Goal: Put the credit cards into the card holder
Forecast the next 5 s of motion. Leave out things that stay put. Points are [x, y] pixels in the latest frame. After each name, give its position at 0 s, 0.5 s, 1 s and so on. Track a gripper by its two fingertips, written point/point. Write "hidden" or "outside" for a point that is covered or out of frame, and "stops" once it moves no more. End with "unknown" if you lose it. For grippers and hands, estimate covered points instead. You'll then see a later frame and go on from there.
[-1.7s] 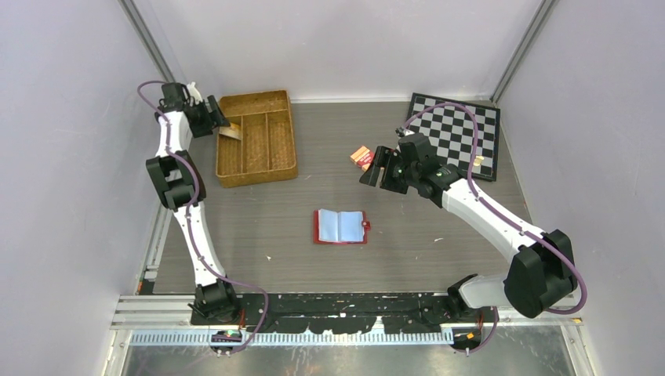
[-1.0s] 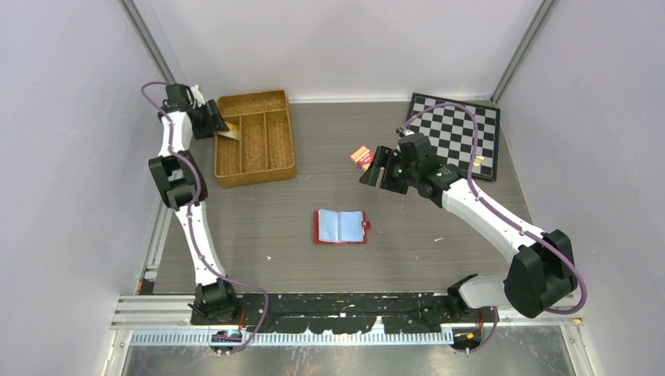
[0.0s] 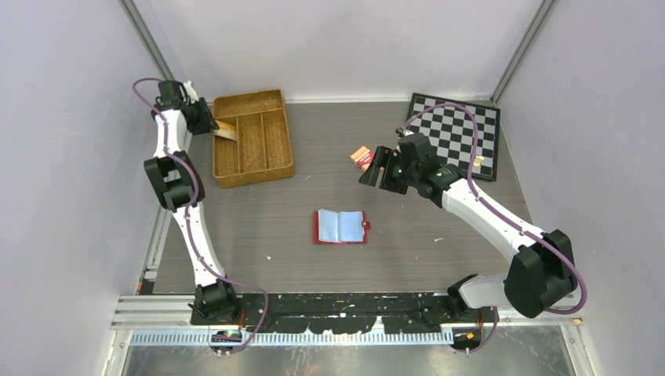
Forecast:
orange credit card: [226, 130] [224, 130] [222, 130] [223, 133] [223, 135] [228, 138] [263, 156] [306, 193] [334, 217] [335, 220] [335, 222]
robot's left gripper: [210, 130]/[218, 127] [211, 128]/[216, 126] [210, 127]/[212, 126] [212, 121]/[212, 121] [217, 130]/[218, 130] [216, 135]/[217, 135] [261, 151]/[261, 151] [321, 199]/[321, 199] [326, 207]/[326, 207] stops
robot's right gripper: [361, 180]/[380, 185] [361, 180]/[380, 185] [361, 180]/[379, 185] [361, 180]/[379, 185] [363, 177]/[381, 181] [363, 179]/[381, 181] [357, 185]/[373, 184] [338, 214]/[348, 208] [338, 220]/[346, 215] [338, 218]/[347, 212] [339, 220]/[341, 219]

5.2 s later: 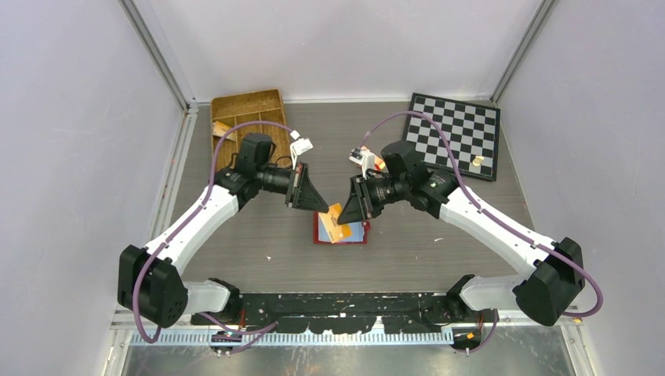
orange credit card: [336, 223] [341, 224] [346, 224] [350, 225] [349, 228] [348, 229] [347, 228] [346, 227] stops
robot's left gripper: [329, 209]/[329, 209] [328, 204]/[330, 207] [306, 221]/[323, 220] [307, 226]/[325, 223] [314, 224]/[322, 223] stops
robot's right gripper: [338, 221]/[341, 220] [339, 222]/[339, 222] [348, 227]/[348, 227] [350, 228]/[350, 228] [349, 232]/[349, 232] [348, 232]/[348, 232] [348, 231]/[348, 231] stops

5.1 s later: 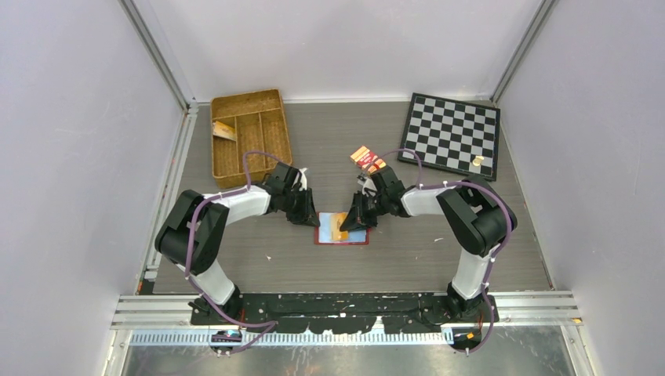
red card holder with blue sleeves: [342, 228] [349, 230] [355, 230] stops
robot's left gripper: [317, 224]/[320, 224] [316, 224]/[320, 224] [317, 225]/[322, 224] [326, 228]/[329, 228] stops
robot's right gripper: [341, 230]/[342, 230] [343, 228]/[351, 230] [352, 226]/[366, 227] [353, 228]/[364, 229] [350, 229]/[357, 230] [342, 229]/[349, 229] [347, 227]/[357, 227] [345, 226]/[355, 226] [344, 225]/[353, 226] [348, 225]/[358, 225] [342, 225]/[352, 226]

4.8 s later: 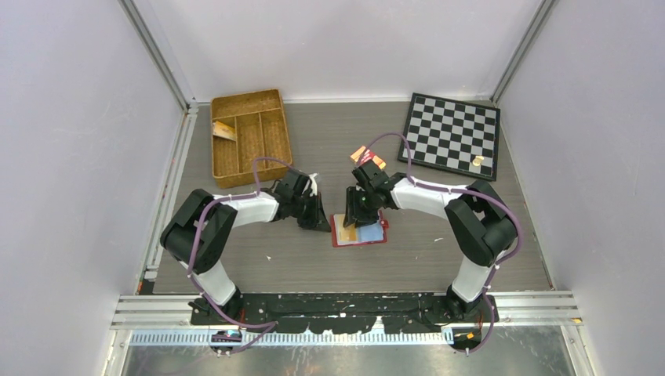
robot's right gripper: [345, 225]/[355, 226] [344, 226]/[354, 226] [359, 220]/[371, 221] [365, 224]/[378, 225] [365, 225]/[377, 226] [357, 225]/[369, 227] [353, 222]/[364, 225] [349, 221]/[362, 223] [347, 218]/[360, 221] [353, 219]/[365, 222] [370, 219]/[385, 221]

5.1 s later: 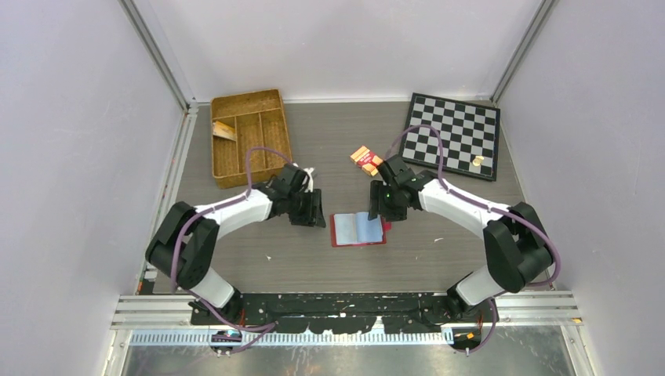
robot's left gripper: [313, 224]/[324, 224] [249, 156]/[274, 152] [210, 142]/[233, 134] [207, 136]/[229, 128] [208, 139]/[223, 133] [206, 136]/[219, 131] [207, 133]/[215, 129] [207, 130]/[212, 128] [207, 127]/[209, 127] [209, 126]/[209, 126] [208, 138]/[220, 133]
robot's right gripper: [370, 218]/[386, 219] [379, 200]/[399, 201] [385, 201]/[405, 204] [385, 199]/[404, 204] [385, 197]/[405, 202] [385, 196]/[404, 202] [385, 195]/[403, 201] [384, 196]/[402, 202] stops

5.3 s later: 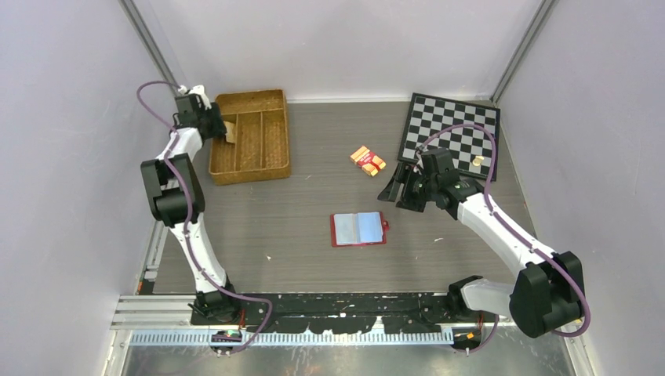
orange credit card: [226, 131] [226, 131] hidden hidden hidden hidden [337, 172] [349, 171] [355, 182] [361, 208] [364, 225]
robot's left gripper: [212, 131]/[226, 127] [218, 126]/[227, 125] [224, 138]/[232, 136] [229, 136]/[231, 135] [228, 129]/[229, 129] [265, 130]/[265, 130] [331, 178]/[332, 178] [342, 178]/[342, 178] [344, 183]/[347, 182] [328, 216]/[343, 212] [328, 226]/[340, 224]
robot's right gripper: [380, 197]/[397, 204] [381, 198]/[397, 204] [381, 198]/[397, 204] [381, 198]/[398, 204] [381, 198]/[397, 204] [374, 193]/[389, 196] [363, 183]/[371, 189] [356, 177]/[360, 182] [357, 178]/[357, 178] [366, 217]/[366, 217] [368, 229]/[368, 229]

